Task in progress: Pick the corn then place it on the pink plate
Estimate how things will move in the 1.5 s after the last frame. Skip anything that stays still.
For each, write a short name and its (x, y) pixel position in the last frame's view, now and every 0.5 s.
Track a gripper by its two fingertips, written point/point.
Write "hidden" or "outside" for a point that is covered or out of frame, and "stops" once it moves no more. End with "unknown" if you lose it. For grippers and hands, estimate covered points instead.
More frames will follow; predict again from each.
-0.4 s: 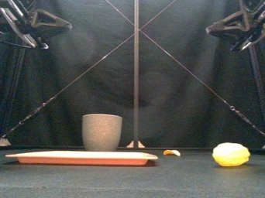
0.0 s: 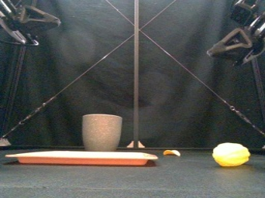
left gripper: (60, 22)/(60, 24) (60, 26)/(59, 29) stops
right gripper: (207, 52)/(210, 55) (223, 80)/(228, 82) (238, 113)/(225, 112) (254, 145)/(223, 143)

